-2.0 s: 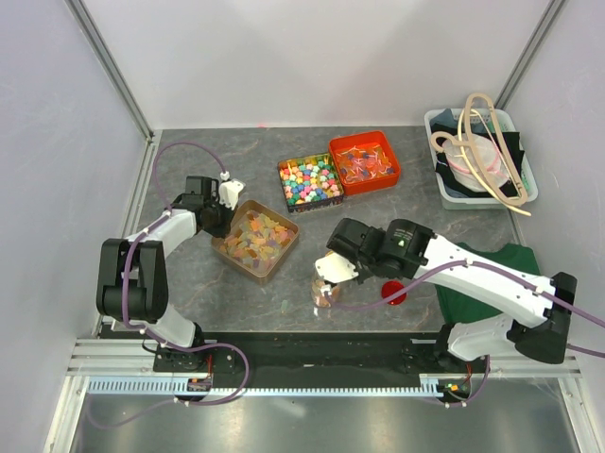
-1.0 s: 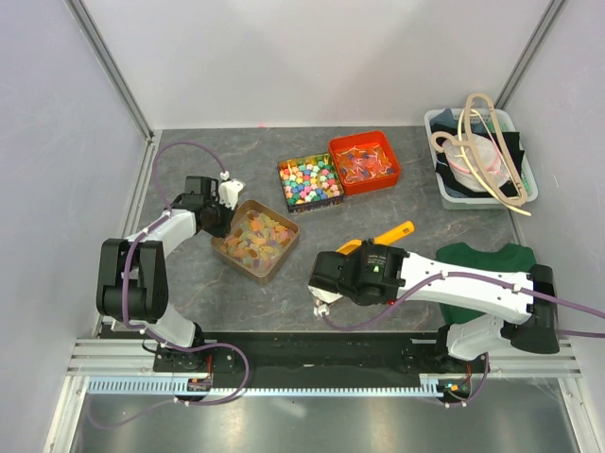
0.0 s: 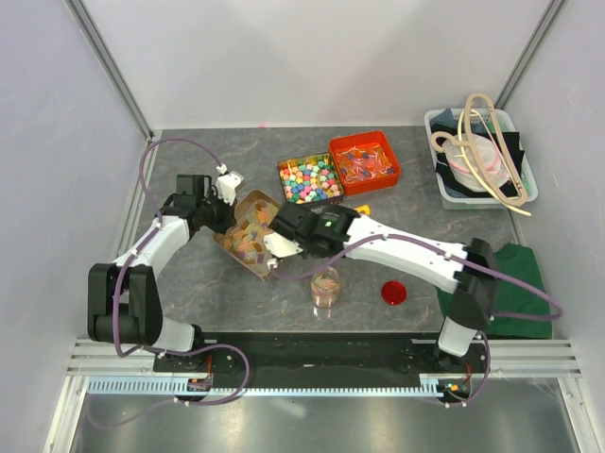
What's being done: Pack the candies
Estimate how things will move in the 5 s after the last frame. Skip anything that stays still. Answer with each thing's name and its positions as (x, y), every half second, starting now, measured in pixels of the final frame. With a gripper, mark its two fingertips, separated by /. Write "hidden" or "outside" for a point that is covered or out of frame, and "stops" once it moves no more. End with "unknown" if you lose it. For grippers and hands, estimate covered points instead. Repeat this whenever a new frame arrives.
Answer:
gold tin of gummy candies: (254, 234) (254, 236) (253, 233) (256, 246) (261, 254) stops
yellow plastic scoop: (320, 223) (302, 208) (294, 212) (300, 216) (311, 215) (324, 209) (322, 208) (315, 207) (308, 207) (304, 207) (302, 207)
robot's left gripper: (236, 222)/(236, 222) (230, 224)/(230, 224) (224, 217)/(224, 217) (232, 228)/(232, 228) (240, 239)/(240, 240) (231, 198)/(249, 212) (255, 189)/(264, 202) (266, 196)/(271, 204) (272, 203)/(272, 203) stops
robot's right gripper: (330, 224)/(328, 217) (312, 210)/(308, 204) (304, 213)/(299, 208) (309, 217)/(305, 211) (318, 224)/(316, 217) (329, 215)/(329, 208) (320, 218)/(322, 211) (307, 217)/(309, 210) (306, 216)/(308, 209) (309, 215)/(313, 199) (306, 222)/(309, 206)

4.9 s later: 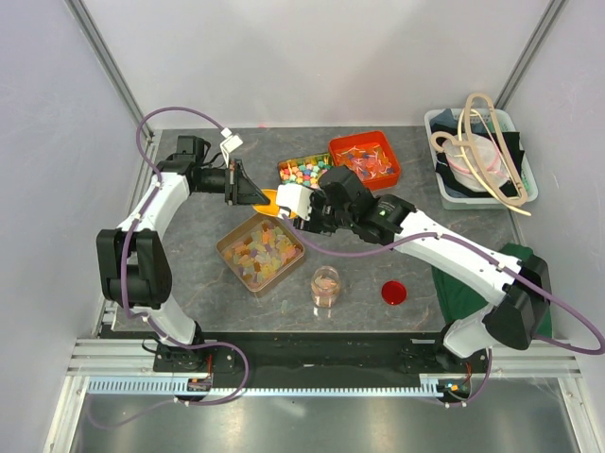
gold tin of gummy candies: (260, 252) (260, 252) (260, 252) (260, 252) (260, 252) (258, 251) (257, 250) (256, 241) (255, 230) (256, 232) (258, 238)
yellow plastic scoop: (302, 207) (302, 207) (305, 206) (320, 205) (320, 210) (305, 221) (290, 232) (283, 232) (278, 230) (280, 236) (283, 245)
robot's left gripper: (270, 202)/(270, 202) (269, 202)/(269, 202) (265, 197)/(265, 202) (235, 196)/(248, 204) (226, 212)/(244, 226) (231, 222)/(240, 232) (239, 232)/(239, 233) (243, 232)/(243, 232) (237, 213)/(237, 213) (237, 213)/(237, 213) (239, 217)/(239, 217)
robot's right gripper: (307, 222)/(310, 205) (304, 215)/(306, 207) (307, 214)/(309, 206) (323, 210)/(325, 202) (323, 218)/(324, 210) (321, 228)/(320, 220) (309, 227)/(305, 221) (302, 220)/(296, 215) (299, 220)/(293, 215) (299, 215)/(293, 211) (310, 231)/(303, 227)

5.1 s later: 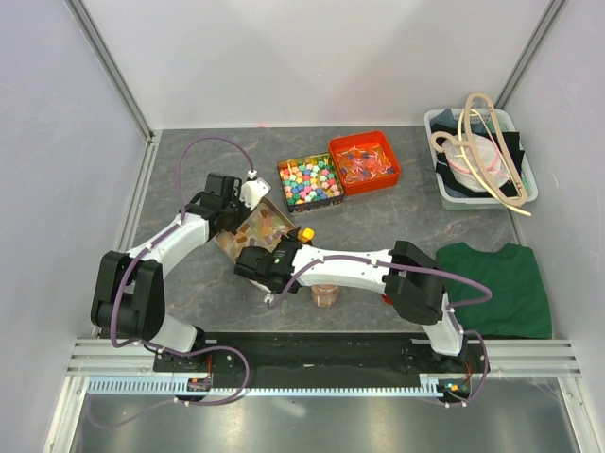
gold tin of gummy candies: (258, 238) (259, 238) (259, 239) (260, 243) (261, 248) (261, 252) (260, 252) (257, 256) stops
robot's left gripper: (240, 219)/(240, 219) (239, 220)/(239, 220) (241, 218)/(241, 218) (242, 223)/(242, 223) (245, 226)/(245, 226) (249, 224)/(249, 224) (245, 228)/(245, 228) (236, 233)/(236, 233) (235, 235)/(235, 235) stops
robot's right gripper: (306, 234)/(300, 229) (301, 239)/(295, 233) (308, 219)/(301, 215) (306, 237)/(300, 232) (312, 242)/(306, 237) (318, 242)/(313, 236) (314, 245)/(308, 239) (308, 250)/(303, 244) (303, 259)/(299, 252) (298, 268)/(295, 260) (299, 264)/(297, 257)

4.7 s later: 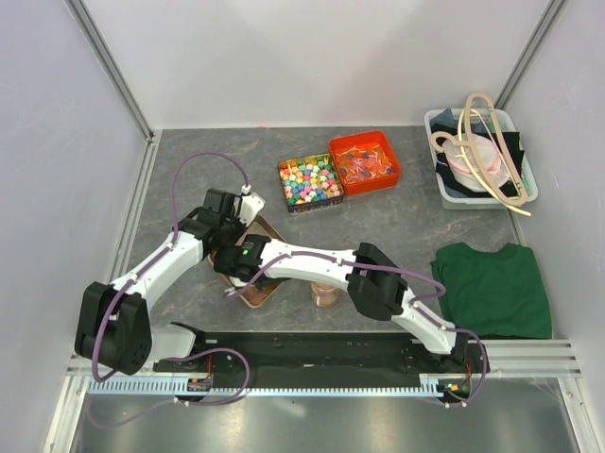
gold tin of gummy candies: (254, 260) (258, 255) (262, 250) (261, 250) (260, 251) (261, 254) (264, 260) stops
robot's left gripper: (233, 238)/(233, 238) (236, 237)/(236, 237) (240, 230)/(240, 230) (243, 222)/(243, 222) (241, 228)/(241, 228) (238, 237)/(238, 237) (238, 241)/(238, 241) (250, 228)/(257, 234) (233, 203)/(240, 207) (250, 216)/(254, 220) (254, 219)/(259, 223)
robot's right gripper: (296, 268)/(294, 261) (304, 258)/(302, 251) (323, 237)/(320, 230) (323, 217)/(318, 211) (315, 226)/(309, 221) (299, 244)/(293, 238) (301, 247)/(298, 240) (312, 247)/(311, 240) (324, 245)/(324, 238) (314, 230)/(314, 223) (304, 233)/(305, 225)

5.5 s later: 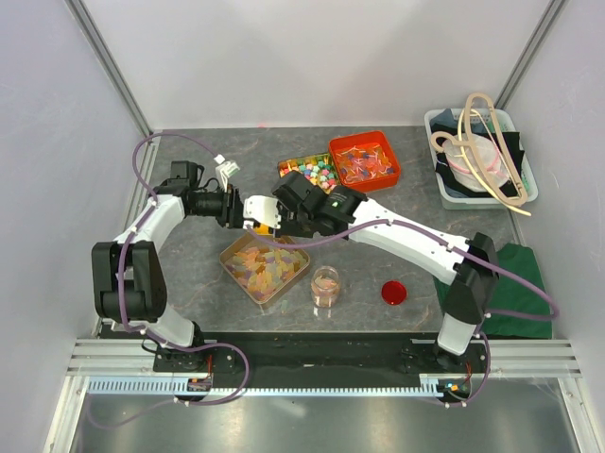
yellow plastic scoop: (298, 229) (297, 232) (296, 237) (296, 242) (295, 238) (294, 229) (293, 224) (293, 224) (292, 223) (295, 223) (300, 224)
robot's left gripper: (255, 222)/(259, 224) (255, 223)/(257, 224) (257, 227)/(258, 227) (261, 230)/(261, 230) (259, 226)/(259, 226) (258, 212)/(258, 212) (258, 209)/(258, 209) stops
robot's right gripper: (295, 227)/(295, 219) (298, 232)/(298, 224) (299, 234)/(300, 226) (291, 236)/(293, 221) (296, 238)/(297, 217) (296, 240)/(298, 219) (300, 233)/(303, 212) (301, 232)/(303, 213) (299, 234)/(302, 216) (298, 235)/(301, 218) (300, 226)/(301, 218)

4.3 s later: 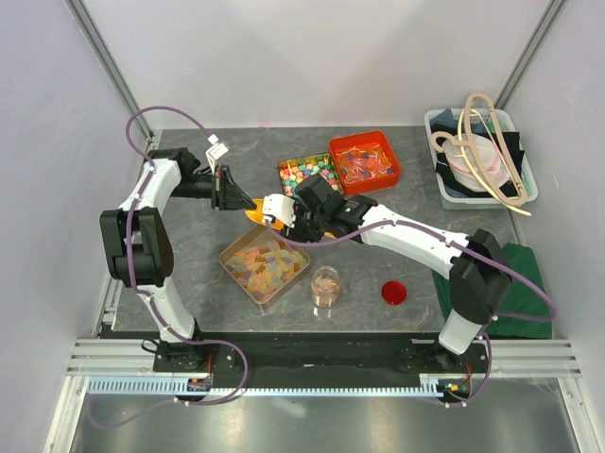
gold tin of gummy candies: (265, 262) (265, 262) (265, 262) (265, 262) (265, 262) (265, 262) (264, 261) (260, 257) (257, 248) stops
yellow plastic scoop: (292, 223) (297, 223) (303, 224) (308, 225) (308, 234) (308, 243) hidden hidden (285, 236) (280, 244) (278, 248)
robot's left gripper: (257, 206)/(257, 206) (257, 206)/(257, 206) (256, 200)/(256, 204) (232, 212)/(239, 217) (230, 220)/(246, 232) (238, 230)/(251, 241) (241, 234)/(249, 242) (246, 237)/(246, 237) (242, 223)/(242, 223) stops
robot's right gripper: (299, 237)/(302, 218) (300, 226)/(301, 218) (301, 226)/(303, 218) (315, 230)/(316, 222) (314, 231)/(314, 222) (318, 245)/(316, 236) (316, 242)/(312, 234) (314, 234)/(309, 227) (310, 223)/(305, 216) (306, 227)/(299, 222) (302, 236)/(295, 231)

